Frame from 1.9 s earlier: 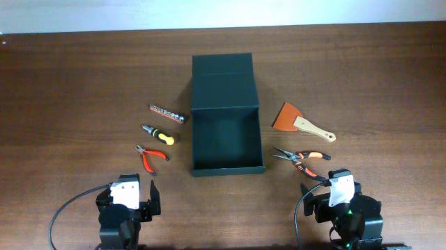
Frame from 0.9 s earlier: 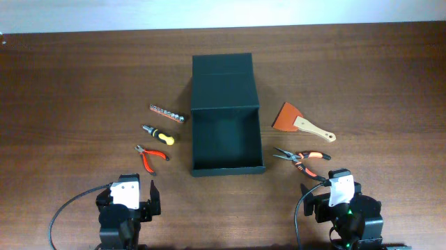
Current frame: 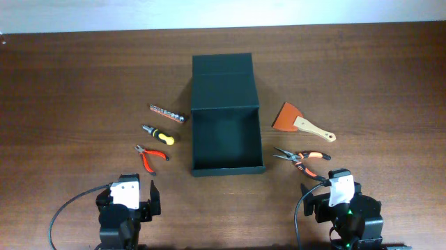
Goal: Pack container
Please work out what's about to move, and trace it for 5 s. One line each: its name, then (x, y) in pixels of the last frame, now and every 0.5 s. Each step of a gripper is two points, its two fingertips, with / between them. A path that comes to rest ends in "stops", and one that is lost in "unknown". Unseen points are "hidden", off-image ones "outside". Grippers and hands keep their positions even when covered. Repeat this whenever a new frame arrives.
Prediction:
robot's right gripper: (303, 186)/(336, 178) (303, 186)/(336, 178) (316, 171)/(355, 162) (308, 158)/(343, 152) (300, 164)/(330, 155) (299, 166)/(327, 156) (295, 172)/(325, 165) (295, 175)/(321, 170) (294, 172)/(319, 168) (302, 173)/(307, 172) (301, 175)/(303, 175)

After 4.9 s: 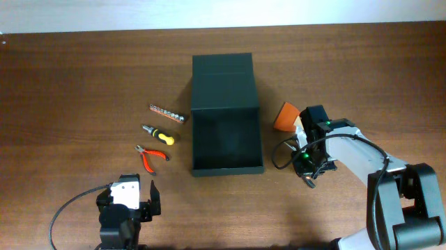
orange and black needle-nose pliers: (305, 162) (302, 147) (271, 122) (221, 132) (224, 142) stops
robot's right gripper: (302, 173)/(303, 173) (301, 161)/(301, 161) (267, 132)/(267, 132) (222, 143)/(223, 142) (222, 152)/(224, 150) (219, 152)/(225, 147) (255, 124)/(282, 101) (305, 114)/(334, 97) (298, 129)/(322, 115) (299, 142)/(324, 130) (299, 137)/(323, 125)

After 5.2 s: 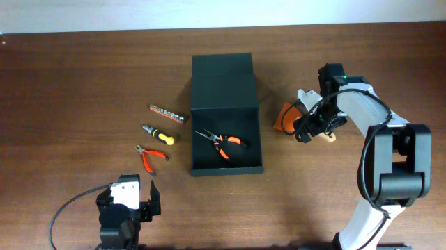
orange scraper with wooden handle: (301, 122) (298, 126) (298, 128) (297, 125) (296, 124) (298, 92) (229, 122) (226, 130) (224, 139) (225, 144) (225, 144)
robot's right gripper: (299, 139)/(322, 127) (307, 140)/(313, 137) (304, 142)/(309, 141) (305, 137)/(308, 136) (305, 134)/(308, 133) (305, 106)/(308, 105) (244, 137)/(246, 135) (241, 153)/(243, 151) (238, 152)/(240, 150) (232, 157)/(244, 143) (243, 146)/(270, 115)

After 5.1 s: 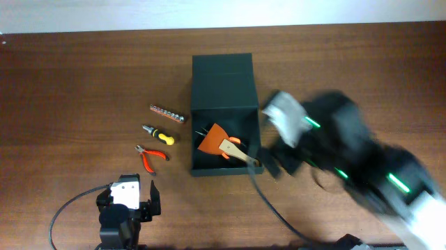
robot's left gripper: (114, 184)/(151, 183) (114, 184)/(151, 183) (114, 184)/(151, 183) (114, 184)/(151, 183) (115, 178)/(152, 177) (111, 137)/(153, 141) (125, 136)/(159, 125) (132, 159)/(159, 139) (136, 184)/(156, 161) (138, 188)/(155, 167) (142, 180)/(151, 170)
robot's right gripper: (255, 150)/(284, 117) (304, 210)/(336, 179) (307, 220)/(338, 189) stops

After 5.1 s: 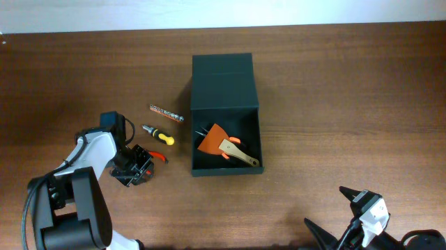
small red-handled cutting pliers: (149, 159) (147, 156) (158, 134) (197, 116) (227, 133) (230, 135) (232, 136) stops
robot's left gripper: (144, 179)/(150, 172) (147, 175)/(148, 174) (150, 149)/(152, 148) (210, 129)/(212, 127) (233, 154)/(234, 152) (231, 159)/(238, 150) (175, 135)/(201, 110) (122, 131)/(150, 104) (142, 134)/(166, 111) (151, 152)/(172, 128) (152, 157)/(170, 133)

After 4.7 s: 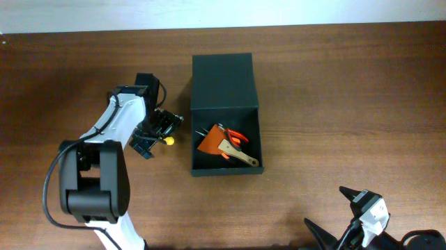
yellow and black stubby screwdriver: (159, 135) (159, 135) (155, 140) (155, 133) (155, 130) hidden hidden hidden (221, 135) stops
robot's left gripper: (152, 155)/(173, 132) (152, 157)/(169, 133) (156, 155)/(166, 140) (159, 151)/(164, 144) (181, 131)/(187, 123) (226, 151)/(233, 143) (225, 158)/(231, 151) (224, 157)/(236, 141) (174, 128)/(195, 98) (150, 123)/(172, 97) (159, 124)/(179, 101)

